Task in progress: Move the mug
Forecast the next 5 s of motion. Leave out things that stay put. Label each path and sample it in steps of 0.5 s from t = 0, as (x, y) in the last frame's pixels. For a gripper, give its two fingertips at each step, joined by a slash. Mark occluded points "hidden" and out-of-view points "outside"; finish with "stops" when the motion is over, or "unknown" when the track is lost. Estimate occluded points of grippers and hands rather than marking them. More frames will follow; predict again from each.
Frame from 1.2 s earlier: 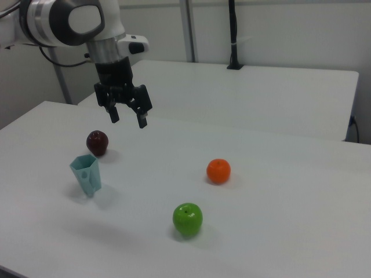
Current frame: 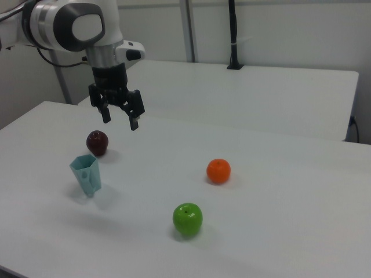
light blue hexagonal mug: (86, 175) (86, 175) (86, 175) (86, 175) (86, 175) (86, 175) (86, 175) (86, 175) (87, 174) (90, 172) (103, 163)
black two-finger gripper: (107, 122)/(134, 129) (98, 132)/(128, 136) (90, 141)/(122, 142) (82, 152)/(115, 150) (78, 164)/(105, 162) (75, 176)/(95, 173) (75, 183)/(92, 180) (78, 186)/(93, 183) (80, 187)/(93, 185) (84, 186)/(94, 185) (92, 177)/(101, 177)

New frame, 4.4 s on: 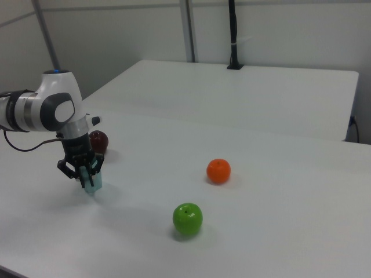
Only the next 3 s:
light blue hexagonal mug: (88, 174) (101, 164) (113, 159) (125, 174) (137, 188) stops
black two-finger gripper: (83, 188)/(93, 186) (91, 179)/(100, 178) (100, 174)/(108, 175) (111, 189)/(119, 190) (121, 203)/(129, 204) (112, 195)/(138, 199) (114, 155)/(140, 159)

